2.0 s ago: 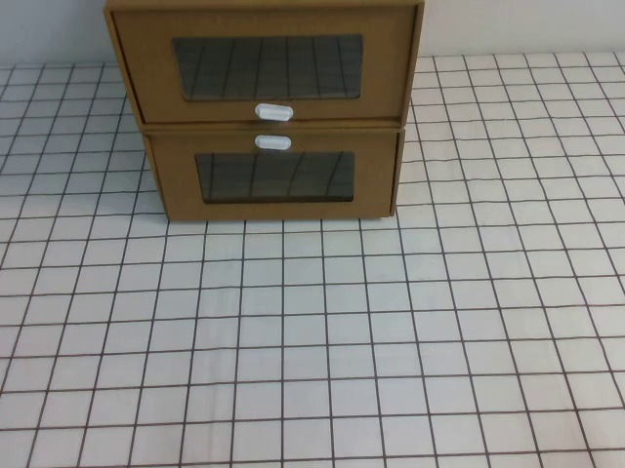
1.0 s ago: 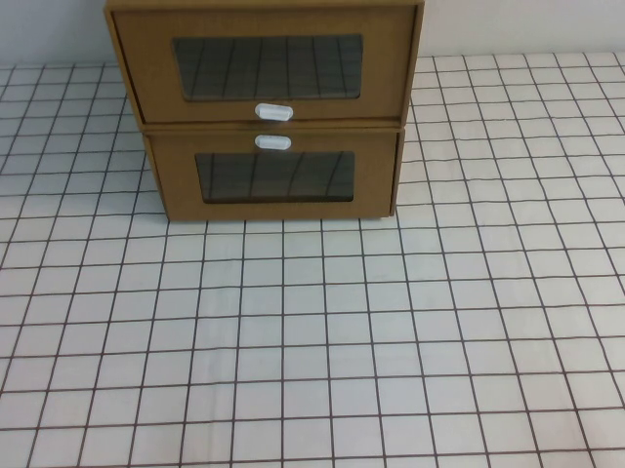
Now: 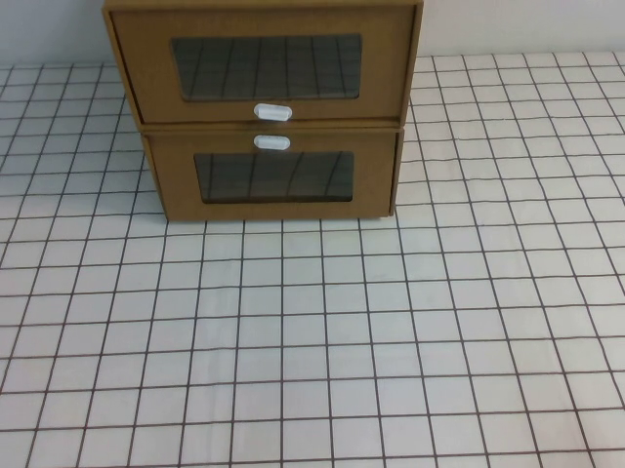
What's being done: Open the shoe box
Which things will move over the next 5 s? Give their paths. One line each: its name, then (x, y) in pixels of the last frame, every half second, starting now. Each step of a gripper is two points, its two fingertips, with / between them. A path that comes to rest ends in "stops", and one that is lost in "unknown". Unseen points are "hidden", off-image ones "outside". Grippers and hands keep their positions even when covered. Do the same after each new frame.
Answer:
right gripper: outside outside outside outside outside outside outside outside outside (322, 216)/(330, 205) (272, 183)/(281, 170)

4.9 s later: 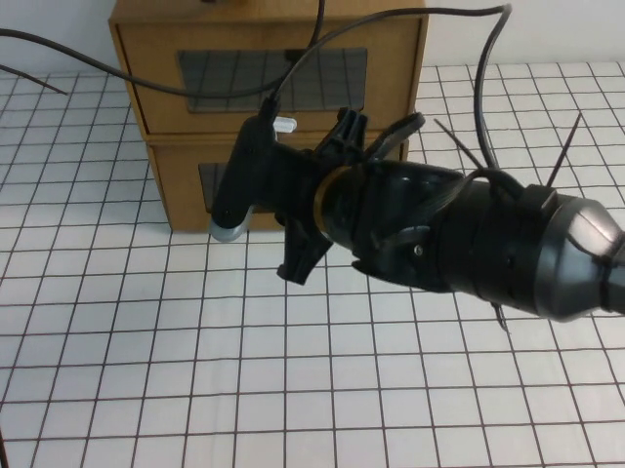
right gripper: (272, 189)/(281, 175) (271, 159)/(282, 147) (262, 134)/(273, 124) (262, 133)/(275, 123) (265, 134)/(279, 124) (272, 133)/(285, 123) (270, 123)/(282, 114) (268, 123)/(280, 114) (269, 128)/(280, 120) stops

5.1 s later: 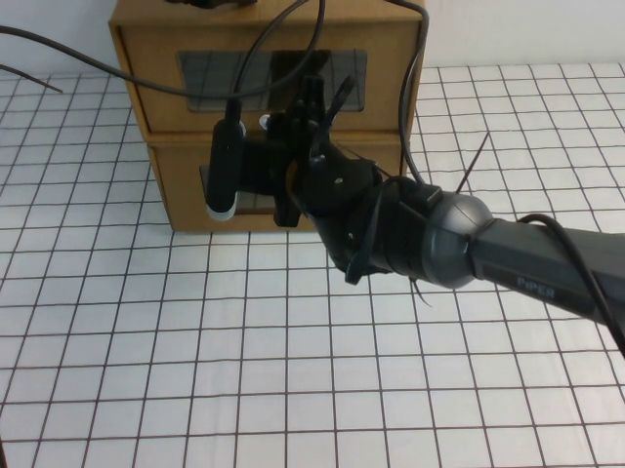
brown cardboard shoe box drawer: (272, 73) (274, 73) (274, 83) (279, 99) (279, 99) (279, 99) (278, 101) (278, 101) (279, 100) stops
right gripper: (269, 125)/(279, 120) (270, 125)/(279, 121) (270, 142)/(280, 139) (293, 202)/(305, 196) (296, 165)/(310, 156) (280, 169)/(293, 161) (290, 175)/(302, 170) (293, 168)/(304, 162) (286, 169)/(296, 164) (283, 164)/(294, 160) (287, 164)/(298, 160)

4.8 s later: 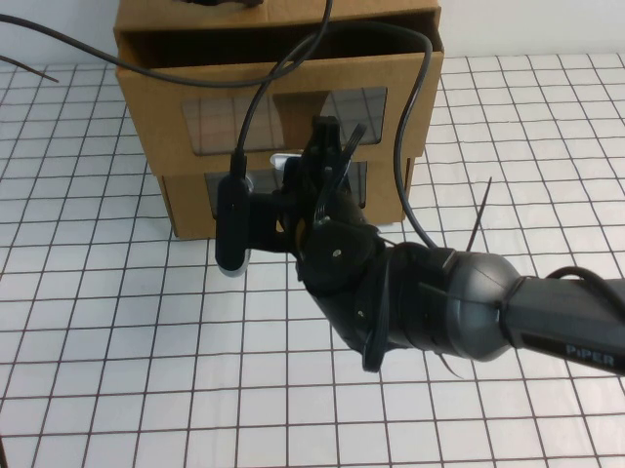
brown cardboard shoe box drawer: (280, 97) (280, 96) (286, 115) (292, 133) (294, 147) (291, 160) stops
left gripper: (203, 3)/(215, 3) (203, 3)/(215, 3) (203, 2)/(215, 2) (203, 1)/(215, 1) (203, 1)/(215, 1) (203, 0)/(215, 0) outside outside outside (9, 443)/(23, 445) (28, 395)/(43, 398)
right gripper: (288, 165)/(299, 161) (286, 163)/(297, 159) (298, 199)/(309, 195) (309, 232)/(320, 228) (312, 261)/(325, 257) (328, 248)/(351, 246) outside outside outside outside outside

